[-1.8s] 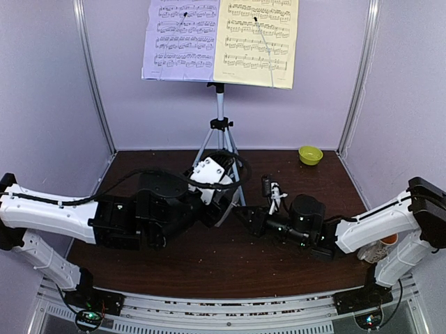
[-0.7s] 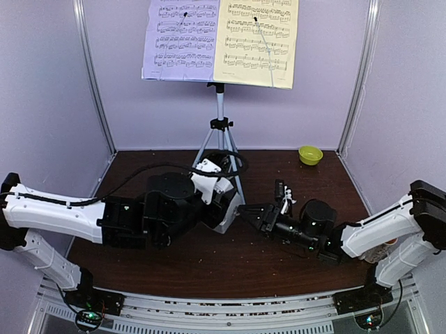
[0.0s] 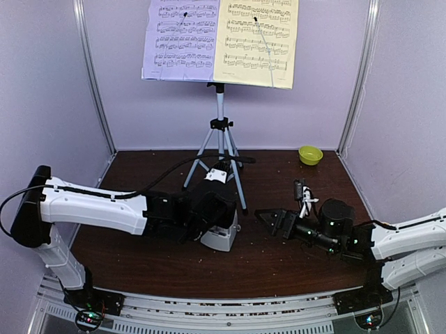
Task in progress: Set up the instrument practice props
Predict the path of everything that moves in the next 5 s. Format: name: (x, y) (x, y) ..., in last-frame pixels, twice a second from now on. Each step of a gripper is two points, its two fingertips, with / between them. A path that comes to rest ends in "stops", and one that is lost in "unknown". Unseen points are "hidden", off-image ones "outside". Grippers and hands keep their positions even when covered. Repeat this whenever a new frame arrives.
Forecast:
white metronome: (221, 225) (222, 226) (224, 228) (225, 230) (225, 230) (234, 232) stops
clear plastic metronome cover: (219, 217) (220, 219) (221, 222) (222, 223) (222, 223) (227, 225) (227, 225) (227, 225) (227, 224) (225, 223) (219, 222)
left gripper: (232, 221)/(211, 217) (231, 220)/(213, 217) (229, 219)/(215, 217) (232, 218)/(220, 216) (235, 209)/(220, 209) (244, 221)/(230, 213) (241, 223)/(227, 218) (238, 219)/(225, 214) (236, 214)/(225, 209) (234, 213)/(224, 208) (225, 212)/(217, 206)
right gripper: (255, 214)/(256, 211) (249, 205)/(250, 202) (243, 196)/(244, 193) (237, 190)/(238, 186) (236, 189)/(238, 186) (243, 191)/(244, 186) (243, 193)/(244, 189) (237, 200)/(240, 196) (234, 204)/(238, 199) stops

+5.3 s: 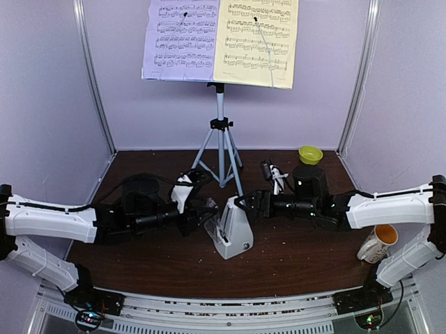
white metronome: (233, 230) (233, 232) (233, 232) (233, 232) (233, 232) (232, 232) (225, 226) (213, 217) (221, 218) (225, 218) (225, 218)
clear plastic metronome cover: (213, 221) (168, 212) (153, 203) (157, 200) (157, 200) (157, 200) hidden hidden hidden hidden hidden
left gripper: (217, 211)/(210, 205) (175, 193)/(170, 187) (158, 188)/(161, 180) (162, 184)/(166, 175) (162, 185)/(165, 176) (174, 202)/(178, 195) (181, 216)/(186, 209) (190, 229)/(195, 222) (202, 232)/(206, 225) (206, 228)/(210, 221) (206, 228)/(210, 221)
right gripper: (233, 202)/(237, 199) (236, 205)/(238, 200) (236, 205)/(239, 201) (239, 202)/(242, 198) (254, 224)/(256, 220) (251, 240)/(254, 236) (238, 231)/(241, 226) (226, 214)/(228, 209) (235, 215)/(237, 211) (229, 218)/(232, 214) (222, 208)/(224, 205)

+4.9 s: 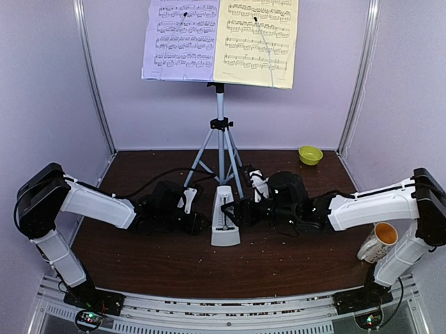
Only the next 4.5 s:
left gripper: (206, 228)/(210, 221) (206, 228)/(210, 221) (206, 225)/(210, 219) (200, 216)/(203, 210) (172, 196)/(176, 190) (143, 180)/(146, 173) (141, 161)/(143, 153) (123, 162)/(125, 155) (125, 175)/(127, 168) (127, 185)/(128, 179)
right gripper: (221, 209)/(224, 205) (224, 206)/(227, 203) (226, 205)/(228, 202) (238, 206)/(240, 203) (263, 202)/(266, 198) (295, 162)/(299, 158) (312, 153)/(315, 149) (314, 165)/(317, 161) (314, 173)/(318, 168) (314, 179)/(318, 175)

